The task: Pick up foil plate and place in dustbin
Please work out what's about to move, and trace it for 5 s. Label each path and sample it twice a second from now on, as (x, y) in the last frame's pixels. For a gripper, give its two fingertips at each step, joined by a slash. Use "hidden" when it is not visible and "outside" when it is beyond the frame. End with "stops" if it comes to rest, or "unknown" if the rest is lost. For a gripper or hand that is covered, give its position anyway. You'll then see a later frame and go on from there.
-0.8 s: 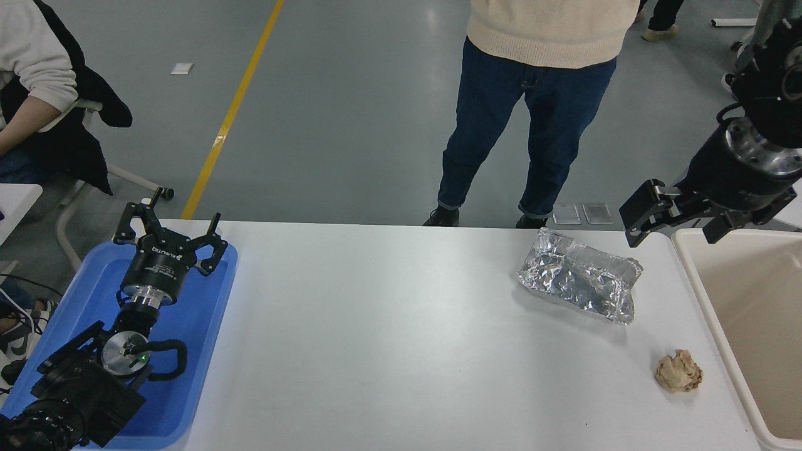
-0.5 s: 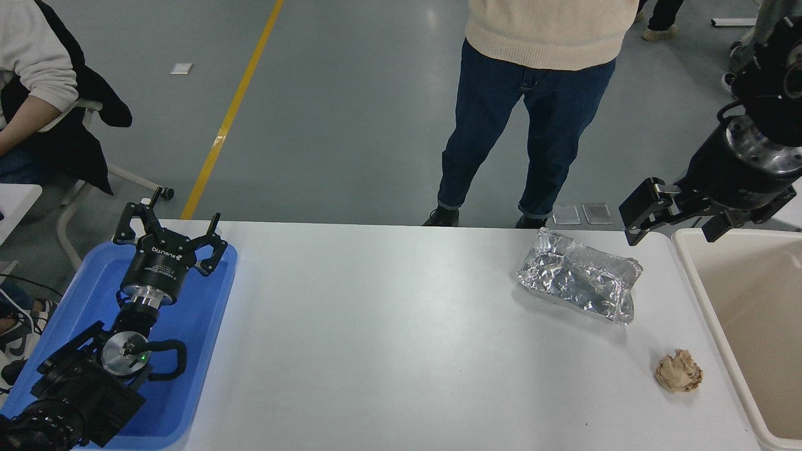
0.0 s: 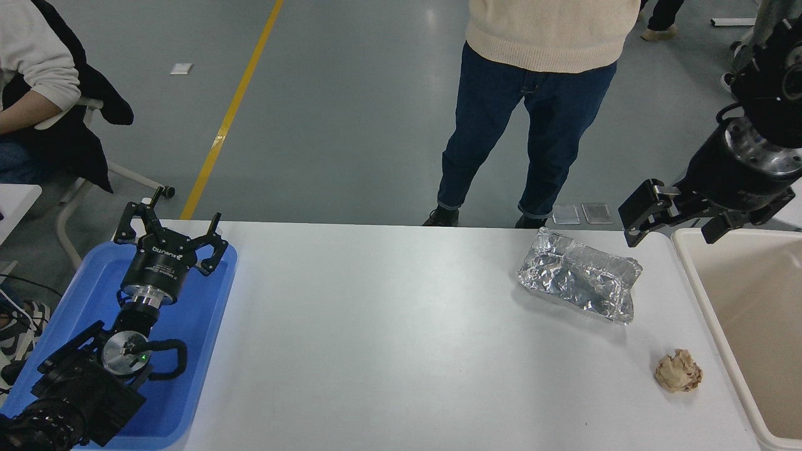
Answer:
silver foil tray: (579, 278) (579, 278) (579, 278) (579, 278) (579, 278) (579, 278) (579, 278) (589, 272) (575, 275) (558, 272) (565, 240)
robot's right gripper: (635, 238)/(707, 236) (628, 252)/(698, 250) (622, 247)/(691, 251) (623, 246)/(681, 265) (604, 246)/(653, 264) (596, 274)/(643, 290) (615, 286)/(631, 292) (631, 307)/(631, 307) (626, 309)/(626, 309) (616, 298)/(616, 298) (633, 255)/(633, 255)

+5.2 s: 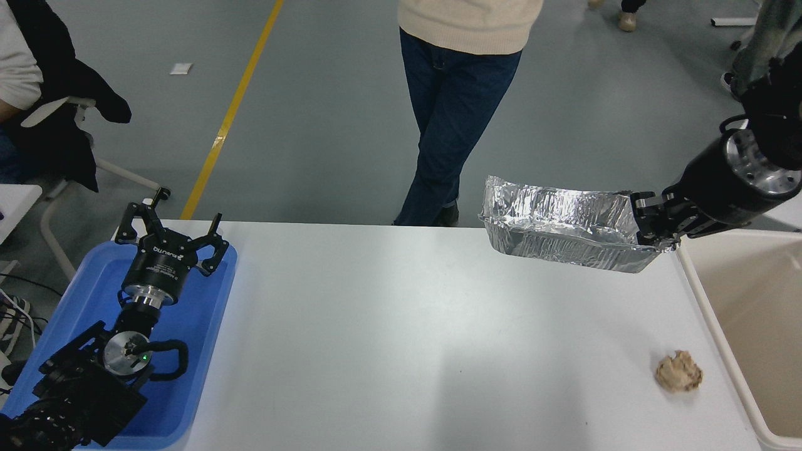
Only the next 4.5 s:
silver foil tray: (571, 225) (630, 203) (788, 220) hidden hidden (797, 317) hidden hidden hidden hidden
robot's right gripper: (648, 239)/(648, 239) (695, 226)/(695, 226) outside outside outside outside outside outside (759, 321)/outside (692, 277)/(755, 295)

